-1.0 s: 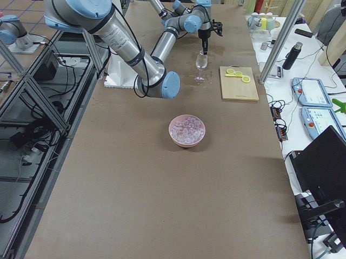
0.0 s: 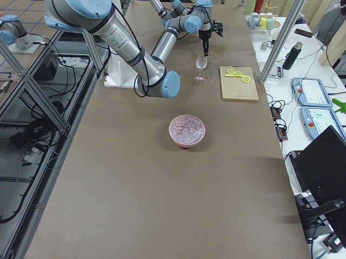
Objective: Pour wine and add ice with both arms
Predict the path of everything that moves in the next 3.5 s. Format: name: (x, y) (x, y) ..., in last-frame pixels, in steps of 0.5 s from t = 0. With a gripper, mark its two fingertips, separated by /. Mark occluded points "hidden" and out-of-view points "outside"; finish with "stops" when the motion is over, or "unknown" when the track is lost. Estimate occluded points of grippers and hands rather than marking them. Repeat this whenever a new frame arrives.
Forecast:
robot's left gripper: (202, 24)/(199, 29) (198, 22)/(194, 27) (195, 18)/(191, 23) (202, 9)/(200, 12) outside outside outside outside
robot's right gripper: (206, 53)/(206, 56) (206, 48)/(207, 54) (205, 49)/(206, 57) (198, 66)/(200, 76) (199, 93)/(201, 104) (204, 127)/(207, 141) (208, 159)/(210, 177) (206, 169)/(206, 188)

